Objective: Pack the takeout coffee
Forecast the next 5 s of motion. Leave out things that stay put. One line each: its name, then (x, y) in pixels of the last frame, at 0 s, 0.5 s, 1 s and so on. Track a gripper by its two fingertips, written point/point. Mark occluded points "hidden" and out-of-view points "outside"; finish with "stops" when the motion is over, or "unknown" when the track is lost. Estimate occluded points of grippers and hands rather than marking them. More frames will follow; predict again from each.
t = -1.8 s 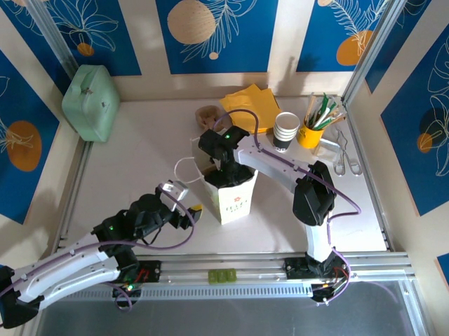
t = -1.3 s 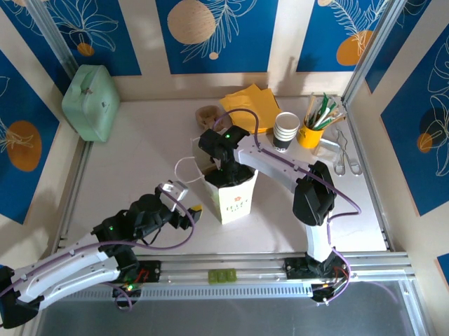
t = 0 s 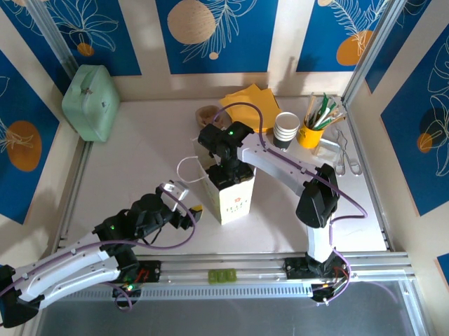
robot's left gripper: (179, 189)/(200, 206) (179, 189)/(200, 205) (179, 189)/(200, 205) (179, 189)/(200, 205) (179, 189)/(200, 205) (179, 189)/(200, 205) (177, 186)/(199, 202) (175, 184)/(197, 200) (174, 184)/(196, 199) (171, 183)/(194, 199) (169, 184)/(192, 199)
robot's right gripper: (218, 189)/(240, 179) (218, 189)/(239, 180) (219, 189)/(239, 180) (219, 185)/(239, 177) (217, 179)/(237, 171) (211, 166)/(230, 158) (218, 148)/(238, 141) (263, 121)/(287, 118) (294, 103)/(319, 104) (318, 113)/(338, 120) (321, 114)/(337, 120)

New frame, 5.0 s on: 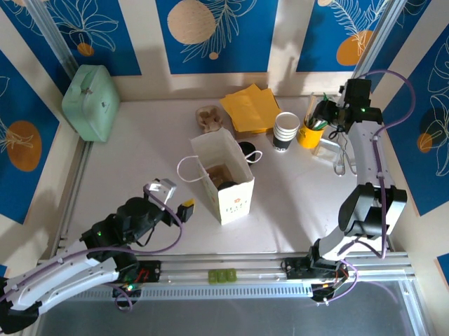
green straw: (321, 118) (321, 118) (321, 118) (321, 118) (320, 118) (320, 115) (301, 115) (273, 125) (245, 143) (225, 151) (209, 159)
robot's right gripper: (321, 114)/(337, 120) (325, 119)/(335, 124) (325, 122)/(332, 125) (328, 119)/(332, 121) (329, 118)/(330, 118) (339, 105)/(339, 106) (329, 101)/(329, 101) (292, 110)/(292, 110) (260, 133)/(260, 133) (229, 136)/(229, 136) (212, 145)/(213, 145)

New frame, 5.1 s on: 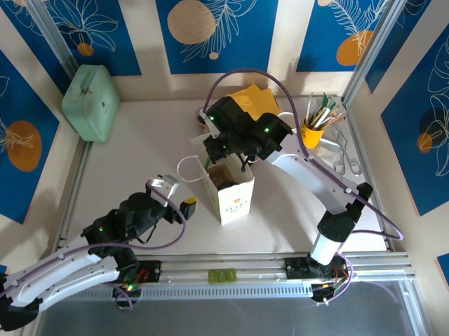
green straw: (209, 160) (226, 179) stops
yellow napkin: (253, 109) (253, 109) (253, 109) (253, 109) (253, 109) (253, 109) (253, 109) (253, 109) (253, 109) (255, 98) (257, 76)
robot's right gripper: (212, 146)/(212, 146) (208, 135)/(222, 128) (246, 97)/(261, 96) (244, 107)/(257, 106) (243, 112)/(254, 112) (244, 115)/(258, 114) (244, 119)/(258, 118) (246, 119)/(254, 119) (248, 118)/(252, 118) (251, 102)/(253, 102) (257, 71)/(258, 71)

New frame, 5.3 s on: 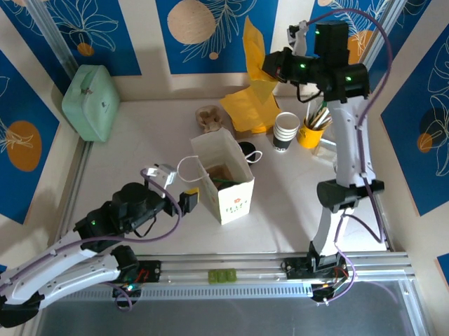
yellow napkin: (259, 62) (243, 104) (226, 146) (223, 155) (221, 158) (221, 161) (222, 164) (222, 167) (222, 170) stops
robot's left gripper: (173, 174)/(197, 188) (168, 173)/(192, 185) (167, 173)/(192, 185) (166, 173)/(191, 185) (166, 173)/(190, 185) (165, 174)/(189, 186) (160, 173)/(185, 184) (159, 172)/(184, 183) (159, 173)/(184, 183) (160, 173)/(184, 183) (154, 174)/(180, 183)
robot's right gripper: (260, 66)/(260, 66) (228, 129)/(228, 129) (225, 158)/(225, 158) (224, 155)/(225, 155) (226, 161)/(226, 161) (225, 170)/(226, 170) (222, 175)/(226, 173) (215, 167)/(225, 162) (216, 158)/(225, 154) (229, 121)/(244, 116) (241, 97)/(258, 96)

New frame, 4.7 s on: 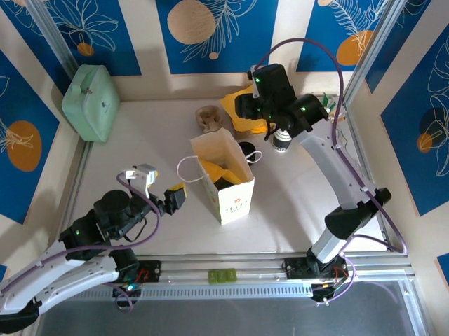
yellow napkin: (247, 108) (247, 108) (247, 108) (247, 108) (247, 108) (247, 108) (247, 108) (246, 108) (246, 108) (249, 96) (249, 81)
robot's left gripper: (159, 173)/(184, 183) (143, 176)/(172, 181) (136, 177)/(166, 180) (137, 176)/(166, 180) (140, 175)/(169, 180) stops
robot's right gripper: (241, 105)/(256, 102) (239, 105)/(255, 104) (234, 111)/(249, 110) (238, 115)/(253, 114) (240, 116)/(254, 115) (245, 118)/(259, 117) (244, 118)/(258, 117) (246, 119)/(253, 119) (246, 117)/(249, 117) (250, 102)/(250, 102) (255, 76)/(255, 76)

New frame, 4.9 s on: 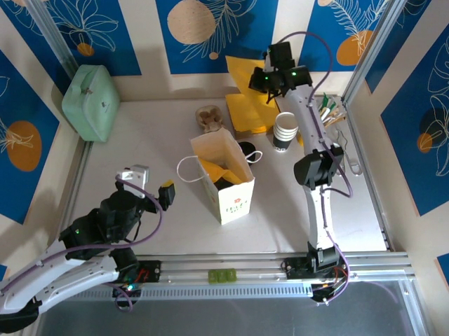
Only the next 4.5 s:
yellow napkin: (253, 85) (238, 70) (210, 113) (211, 134) (213, 150) (217, 157) (221, 164) (222, 167) (223, 172) (224, 174)
robot's left gripper: (142, 175)/(171, 181) (145, 176)/(173, 182) (150, 175)/(178, 182) stops
robot's right gripper: (254, 84)/(254, 84) (244, 80)/(244, 80) (221, 120)/(221, 120) (219, 146)/(220, 146) (221, 167)/(221, 167) (227, 179)/(227, 179) (226, 174)/(232, 173) (215, 168)/(221, 167) (214, 177)/(220, 176) (211, 168)/(217, 167)

